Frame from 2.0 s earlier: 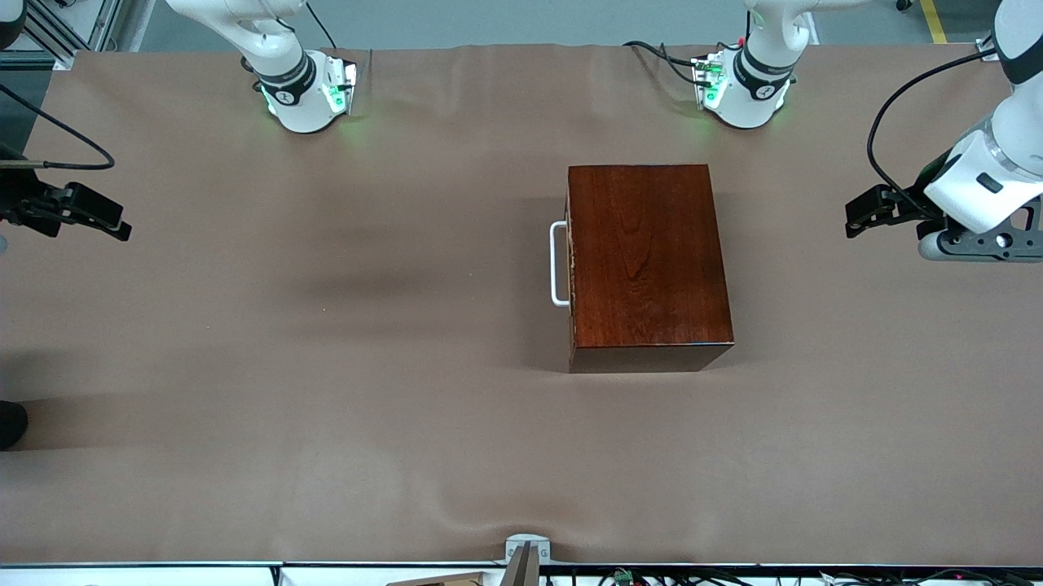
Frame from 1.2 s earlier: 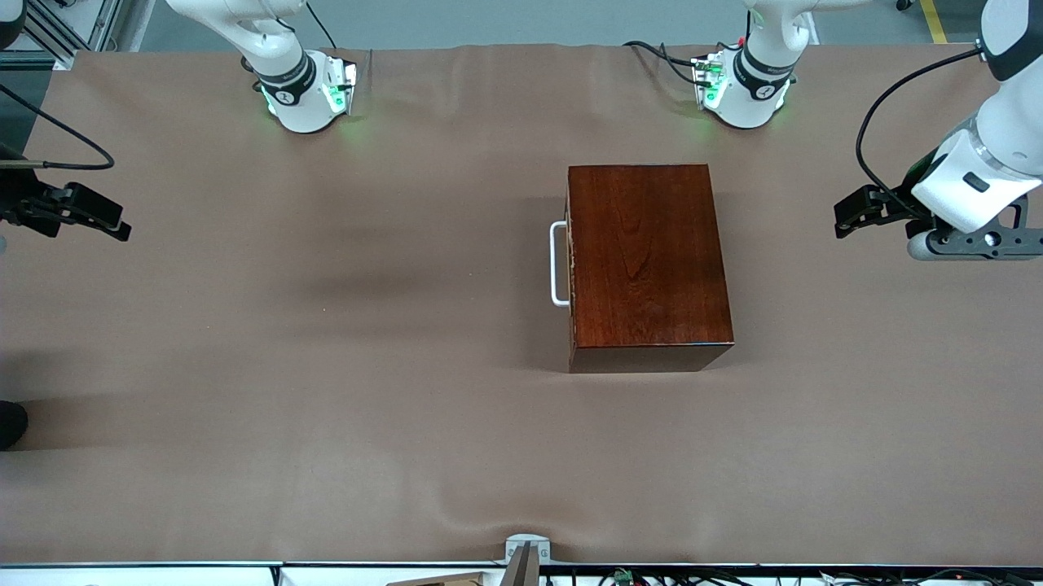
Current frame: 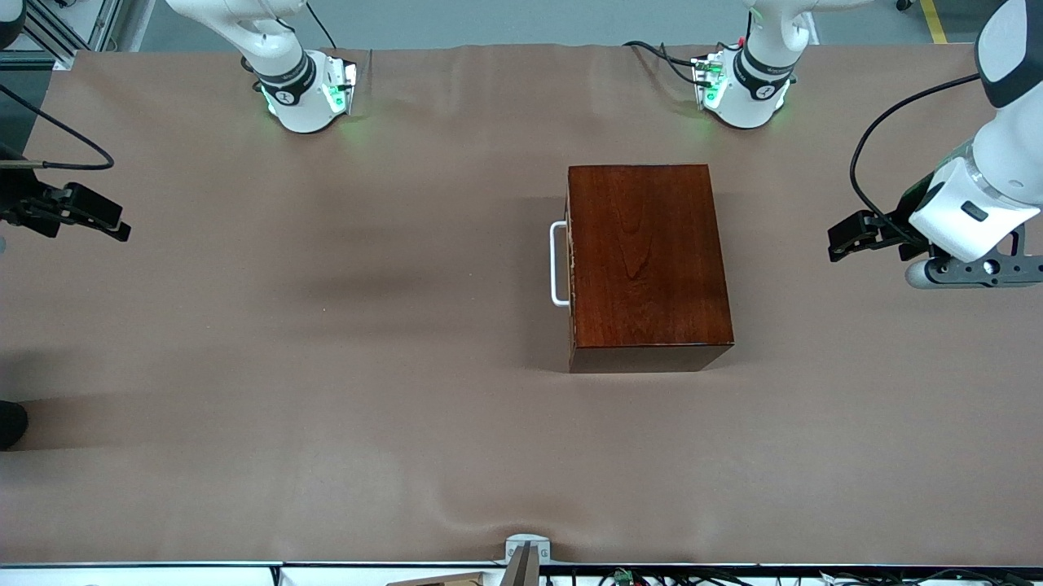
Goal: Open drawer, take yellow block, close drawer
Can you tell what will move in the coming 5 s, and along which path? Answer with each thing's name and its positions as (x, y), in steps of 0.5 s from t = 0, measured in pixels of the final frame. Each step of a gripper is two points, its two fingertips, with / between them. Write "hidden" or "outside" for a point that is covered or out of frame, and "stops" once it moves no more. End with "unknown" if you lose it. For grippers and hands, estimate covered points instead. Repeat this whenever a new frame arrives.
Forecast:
robot's left gripper: (833, 257)/(898, 256) (821, 260)/(885, 256) (783, 263)/(846, 254) (702, 325)/(758, 308) (642, 315)/(696, 293) (595, 293)/(645, 267) (580, 286)/(624, 250) (555, 274)/(595, 237) (543, 270)/(584, 237) (532, 273)/(575, 245) (524, 280)/(568, 256)

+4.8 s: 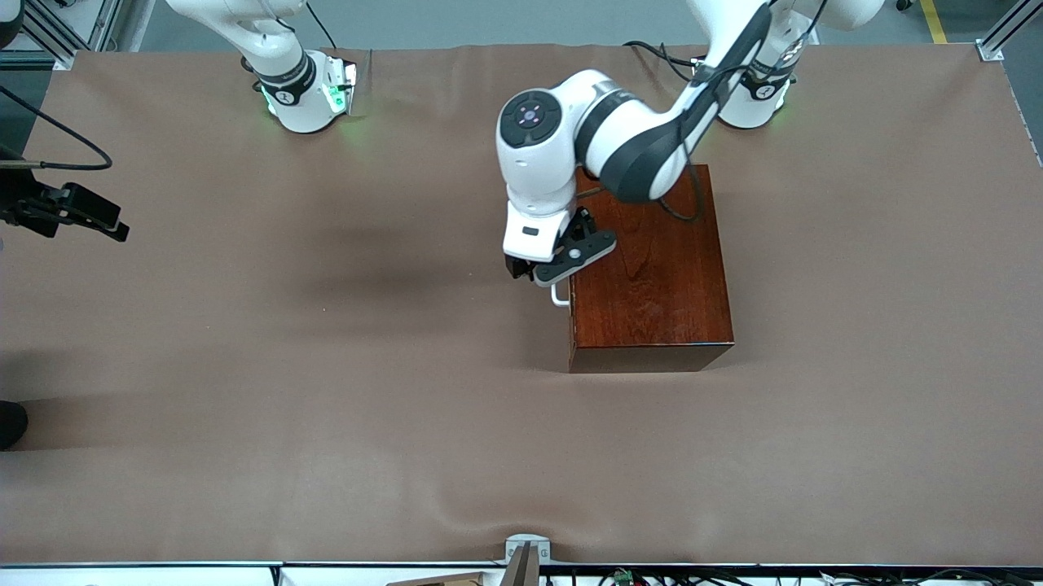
robot's left gripper: (531, 276)/(575, 251) (507, 282)/(551, 261) (511, 274)/(557, 263) (513, 269)/(559, 260) (508, 263)/(553, 254) (511, 260)/(555, 250) (511, 266)/(555, 255) (509, 270)/(553, 260) (500, 272)/(543, 260) stops

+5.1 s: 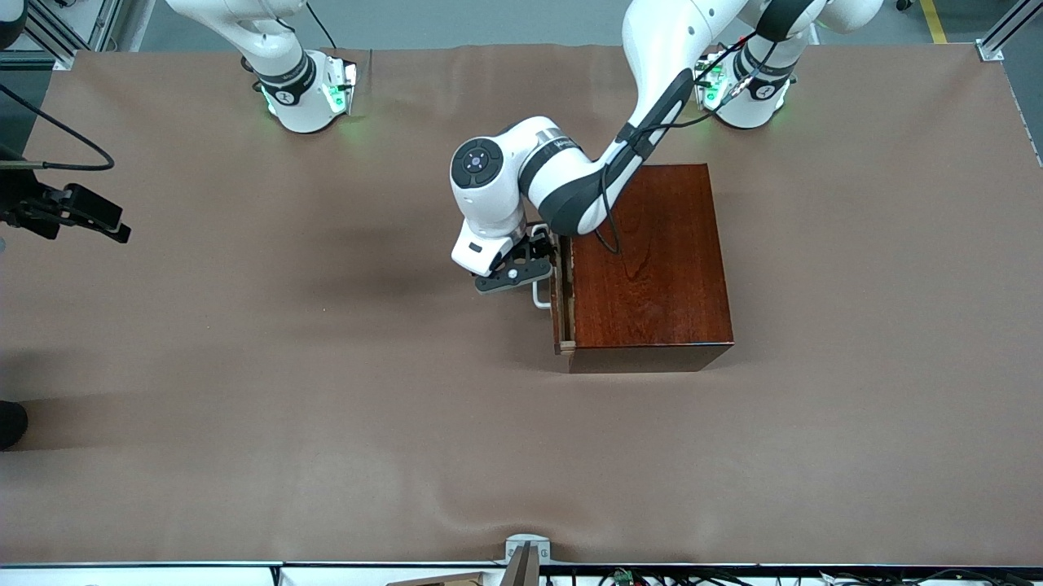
wooden drawer with white handle: (623, 267) (621, 267) (620, 267) (613, 267) (605, 268) (596, 269) (585, 269) (577, 269) (561, 270) stops
yellow block: hidden hidden hidden hidden hidden (565, 303) (554, 303) (546, 304) (530, 304) stops
robot's left gripper: (492, 274)/(535, 262) (491, 277)/(535, 264) (491, 277)/(535, 265) (483, 277)/(527, 265) (478, 277)/(522, 266) (464, 276)/(509, 267) (453, 276)/(498, 269) (443, 275)/(489, 269) (426, 274)/(472, 271) (426, 275)/(472, 272) (406, 274)/(454, 273)

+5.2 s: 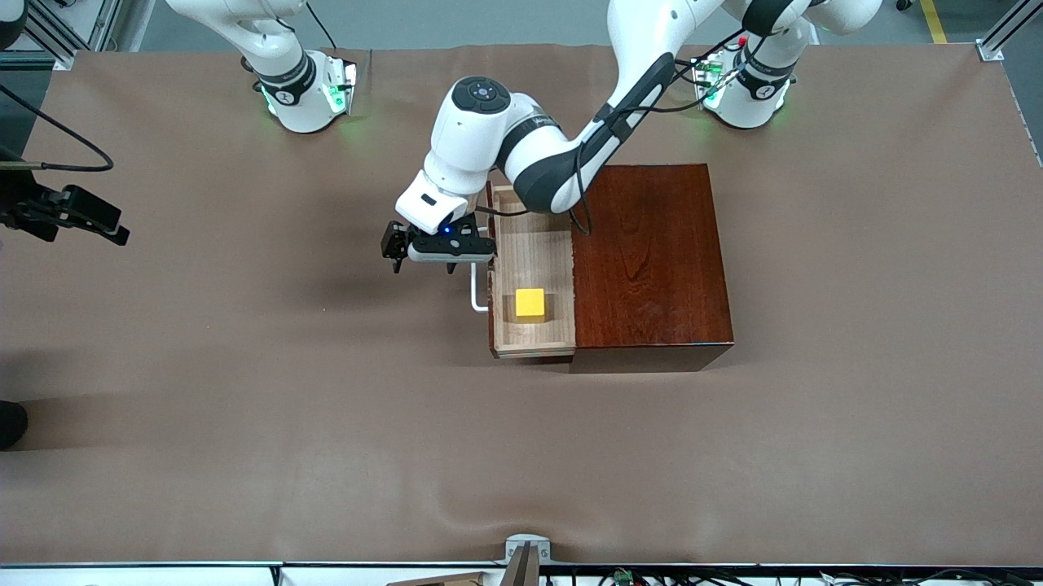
robot's left gripper: (396, 269)/(445, 270) (403, 289)/(455, 285) (453, 319)/(505, 307) (511, 341)/(560, 320) (560, 337)/(612, 317) (622, 335)/(676, 319) (673, 323)/(728, 309) (742, 296)/(798, 280) (779, 261)/(837, 257) (816, 220)/(872, 218) (812, 210)/(866, 207)
robot's right gripper: (57, 235)/(123, 239) (56, 236)/(122, 240) (64, 238)/(129, 241) (127, 259)/(188, 262) (189, 279)/(246, 291) (231, 286)/(281, 308) (340, 258)/(376, 297) (453, 236)/(468, 283) (512, 244)/(518, 292) (521, 272)/(524, 318) (521, 282)/(524, 327)

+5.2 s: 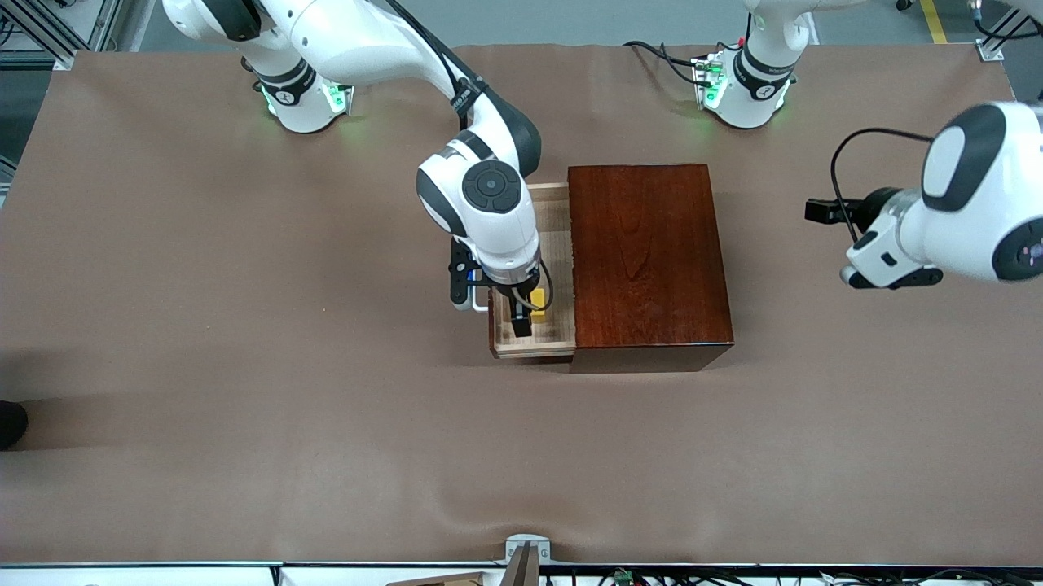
yellow block: (530, 304) (530, 304) (531, 304) (471, 278) (365, 267) (234, 283) (185, 300) (195, 304) (183, 301) (168, 288) (168, 288)
robot's left gripper: (811, 205)/(866, 201) (809, 205)/(863, 202) (832, 236)/(892, 233) (836, 238)/(899, 237) (821, 253)/(881, 252) (814, 262)/(870, 255) (774, 269)/(826, 256) (746, 276)/(791, 250) (681, 286)/(718, 248) (636, 306)/(663, 261) (611, 314)/(630, 264)
robot's right gripper: (521, 284)/(524, 329) (522, 293)/(524, 327) (525, 296)/(526, 323) (504, 266)/(508, 295) (346, 263)/(367, 289) (193, 283)/(223, 297) (163, 306)/(192, 309) (179, 309)/(205, 310) (167, 303)/(191, 304) (151, 290)/(174, 290) (153, 289)/(178, 290)

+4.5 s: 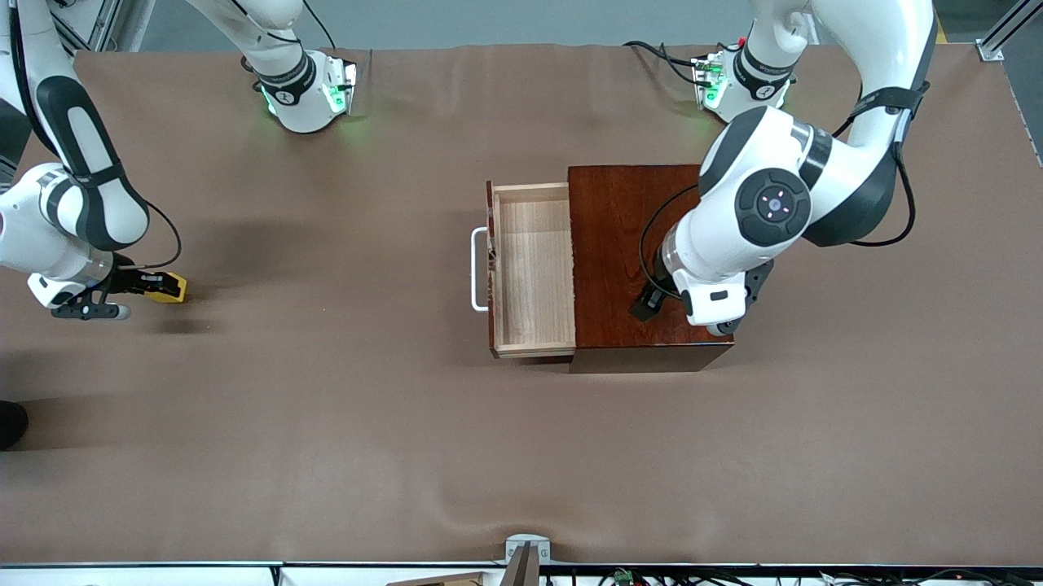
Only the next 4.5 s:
robot's left gripper: (636, 305)/(664, 260) (613, 314)/(632, 264) (566, 309)/(572, 258) (519, 301)/(521, 253) (482, 294)/(481, 253) (466, 279)/(467, 236) (470, 284)/(470, 241) (479, 286)/(478, 243) (480, 280)/(480, 237) (484, 274)/(484, 230)
robot's right gripper: (152, 291)/(175, 291) (154, 289)/(178, 290) (128, 296)/(168, 295) (69, 288)/(117, 289) (73, 276)/(126, 281) (74, 265)/(131, 267) (65, 244)/(132, 243) (54, 244)/(121, 244) stops

